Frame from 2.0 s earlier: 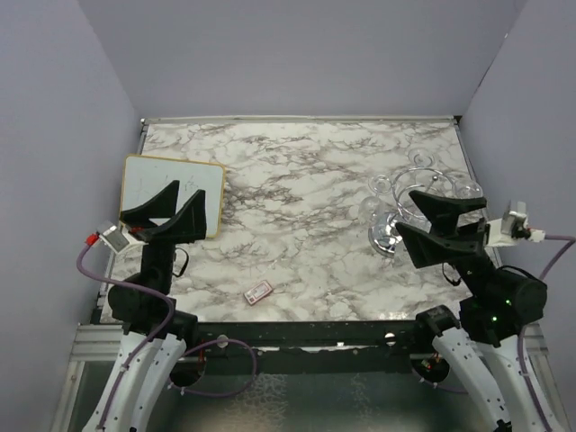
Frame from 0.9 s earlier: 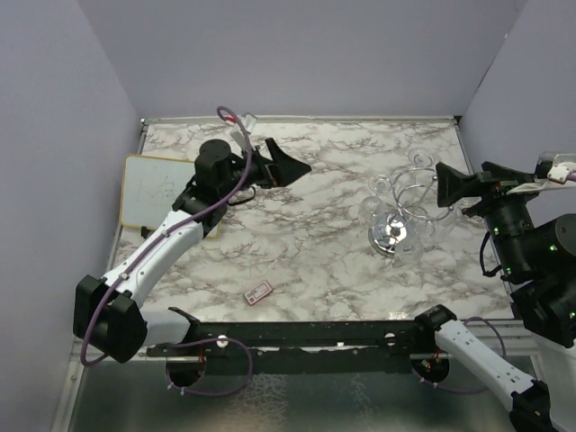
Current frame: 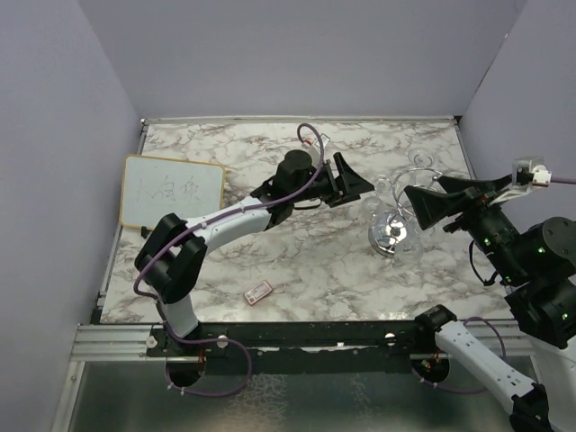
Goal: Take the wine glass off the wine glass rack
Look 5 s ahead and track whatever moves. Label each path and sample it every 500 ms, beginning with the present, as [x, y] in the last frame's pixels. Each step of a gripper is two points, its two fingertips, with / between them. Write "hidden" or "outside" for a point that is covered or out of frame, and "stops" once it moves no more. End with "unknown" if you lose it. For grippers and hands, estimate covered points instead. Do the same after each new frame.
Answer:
clear wine glass: [374, 203] [374, 203] [374, 203] [374, 203] [374, 203] [374, 202] [373, 201] [371, 200] [367, 200] [354, 193] [322, 183]
robot's left gripper: [361, 196]/[374, 188] [369, 186]/[378, 179] [373, 182]/[379, 179] [373, 186]/[378, 183] [374, 185]/[377, 183] [374, 183]/[376, 181] [374, 183]/[376, 182] [376, 183]/[376, 182] [371, 182]/[372, 182] [358, 180]/[359, 179] [322, 175]/[322, 175]
robot's right gripper: [407, 184]/[439, 175] [409, 191]/[440, 179] [412, 193]/[443, 181] [413, 194]/[444, 182] [412, 194]/[443, 183] [411, 194]/[442, 183] [411, 194]/[442, 183] [413, 195]/[444, 184] [415, 195]/[446, 185] [413, 196]/[443, 186] [370, 188]/[397, 173]

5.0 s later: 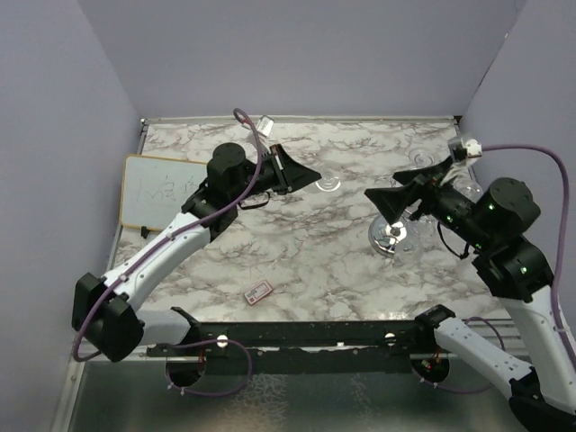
clear wine glass: [320, 182] [307, 171] [311, 168] [311, 171] [313, 172] [323, 165] [326, 174] [322, 180] [311, 185] [302, 193] [294, 204]
robot's left gripper: [320, 175]/[321, 175] [309, 182]/[309, 183] [310, 184]/[310, 185] [310, 185]/[310, 186] [302, 175]/[314, 191] [285, 160]/[309, 163] [283, 164]/[306, 163] [271, 155]/[298, 154] [268, 161]/[288, 163] [273, 177]/[284, 179] [275, 195]/[276, 195]
robot's right gripper: [366, 188]/[392, 173] [330, 191]/[337, 175] [330, 182]/[336, 169] [322, 190]/[323, 186] [324, 194]/[324, 193] [338, 207]/[338, 206] [343, 207]/[343, 206] [339, 208]/[338, 207] [334, 211]/[334, 210] [327, 216]/[327, 215] [322, 224]/[321, 223]

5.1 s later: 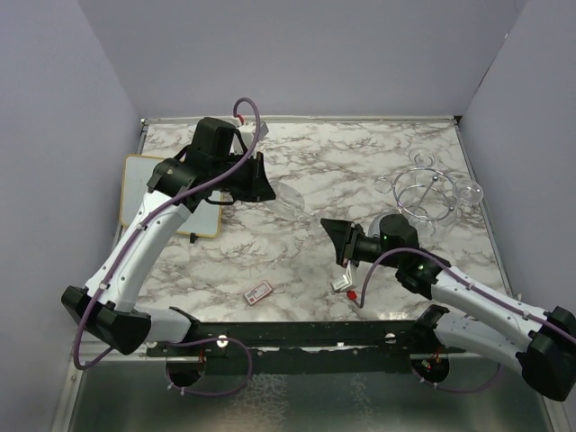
clear wine glass: [292, 206] [283, 183] [283, 153] [264, 151] [262, 151] [260, 147] stops
robot's left gripper: [274, 196]/[275, 196] [259, 170]/[260, 170] [270, 140]/[271, 140] [250, 142]/[252, 142] [246, 143]/[252, 144] [240, 132]/[260, 134] [223, 123]/[253, 125] [317, 214]/[336, 215] [377, 234]/[390, 230] [398, 233]/[409, 228] [406, 226]/[416, 221]
robot's right gripper: [322, 224]/[320, 222] [323, 224]/[318, 200] [326, 93]/[371, 67] [342, 91]/[389, 77] [346, 96]/[393, 82] [353, 102]/[399, 89] [388, 138]/[433, 125] [408, 159]/[448, 149] [419, 163]/[454, 156] [437, 163]/[471, 156] [440, 162]/[473, 156]

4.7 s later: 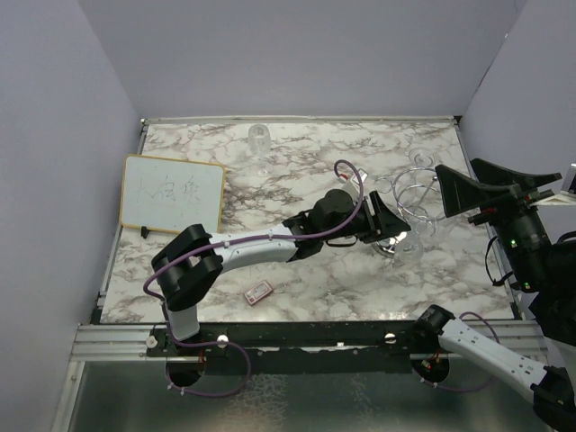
clear wine glass: [413, 242] [413, 242] [413, 242] [412, 239] [415, 240] [413, 243] [405, 247] [344, 230] [299, 206] [296, 192] [299, 187]
robot's left gripper: [398, 232]/[410, 227] [409, 225]/[416, 222] [412, 225]/[415, 223] [413, 225]/[415, 224] [418, 223]/[419, 223] [420, 226]/[420, 226] [414, 232]/[415, 232] [362, 228]/[362, 228] [297, 188]/[297, 188] [291, 186]/[292, 185] [292, 183]/[292, 183]
robot's right gripper: [439, 163]/[472, 156] [440, 162]/[473, 156] [437, 162]/[470, 156] [436, 162]/[469, 156] [438, 163]/[470, 157] [440, 163]/[472, 157] [436, 165]/[469, 159] [389, 172]/[423, 156] [303, 193]/[326, 177] [304, 175]/[317, 167] [301, 192]/[305, 187]

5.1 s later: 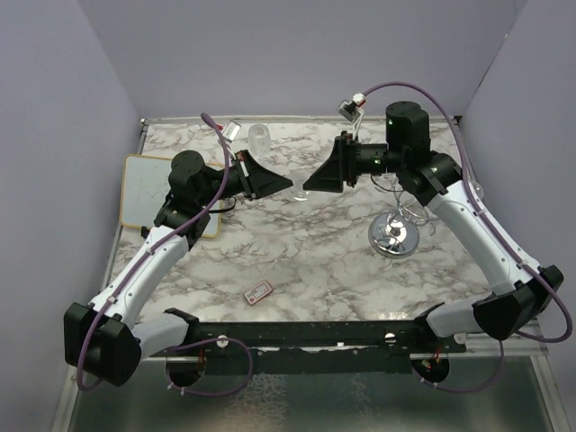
clear wine glass: [300, 186] [305, 181] [313, 171] [321, 161] [322, 168] [319, 186] [316, 196] [309, 201] [299, 201] [285, 181] [272, 181]
robot's left gripper: [292, 181]/[292, 181] [291, 183]/[292, 183] [293, 183]/[293, 183] [288, 179]/[295, 189] [268, 155]/[286, 163] [265, 159]/[284, 160] [286, 177]/[297, 179] [288, 190]/[296, 194] [280, 194]/[282, 195] [263, 175]/[265, 176] [245, 165]/[248, 165]
robot's right gripper: [305, 185]/[311, 178] [309, 188]/[314, 182] [307, 191]/[307, 190] [311, 188]/[311, 187] [344, 212]/[345, 210] [344, 222]/[344, 221] [345, 214]/[345, 214] [340, 219]/[340, 218] [340, 221]/[337, 219] [337, 222]/[335, 194] [325, 129]/[361, 99]

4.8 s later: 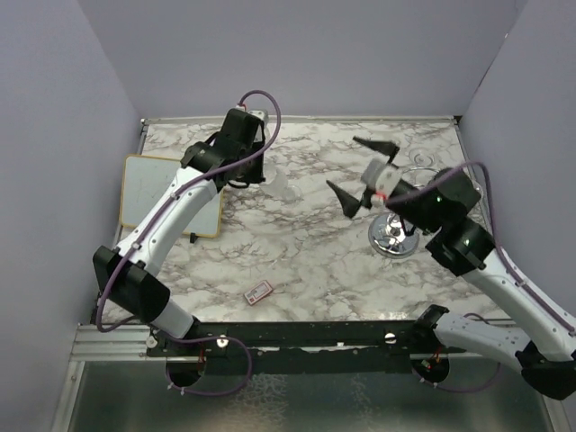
clear wine glass: [278, 184] [263, 178] [256, 174] [255, 173] [252, 170] stops
robot's left gripper: [259, 175]/[261, 175] [242, 162]/[244, 162] [242, 162]/[244, 162] [240, 162]/[242, 163] [233, 155]/[248, 156] [236, 145]/[264, 146] [344, 162]/[363, 164] [384, 160]/[403, 156] [399, 154]/[416, 148] [408, 158]/[418, 153] [410, 161]/[418, 157]
robot's right gripper: [328, 178]/[353, 137] [327, 145]/[364, 123] [345, 150]/[383, 131] [347, 157]/[385, 138] [357, 156]/[396, 138] [392, 166]/[434, 150] [397, 173]/[440, 160] [416, 174]/[458, 162] stops

